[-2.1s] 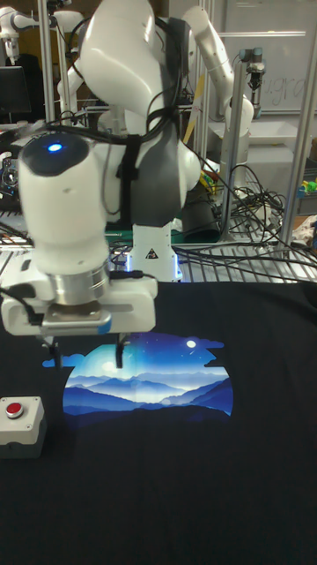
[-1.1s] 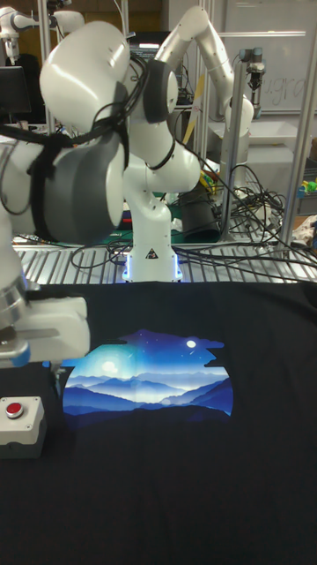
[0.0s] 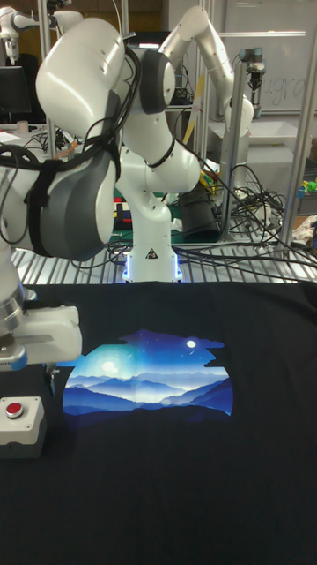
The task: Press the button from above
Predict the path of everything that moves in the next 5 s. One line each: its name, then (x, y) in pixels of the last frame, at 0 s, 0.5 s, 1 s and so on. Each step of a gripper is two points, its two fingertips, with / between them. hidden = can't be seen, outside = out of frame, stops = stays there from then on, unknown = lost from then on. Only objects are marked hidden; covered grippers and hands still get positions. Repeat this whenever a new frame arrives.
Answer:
robot gripper: (0, 400)/(53, 396) (0, 399)/(56, 395) (0, 399)/(59, 395) (1, 401)/(61, 397) (2, 408)/(64, 404) (4, 415)/(67, 411) (8, 417)/(69, 413) (11, 419)/(70, 416) (11, 419)/(70, 416) (9, 419)/(69, 415) (5, 420)/(66, 414)

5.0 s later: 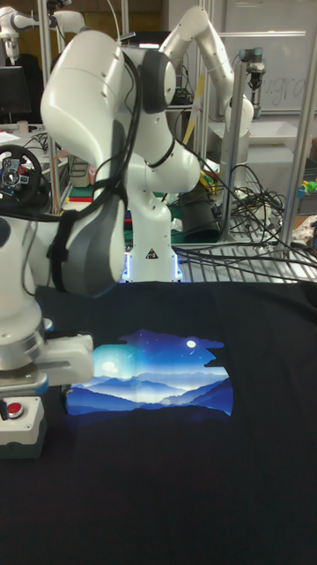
robot gripper: (5, 420)/(66, 414) (8, 415)/(67, 410) (11, 411)/(68, 405) (13, 408)/(68, 402) (7, 411)/(62, 404) (8, 411)/(64, 404) (10, 409)/(65, 403) stops

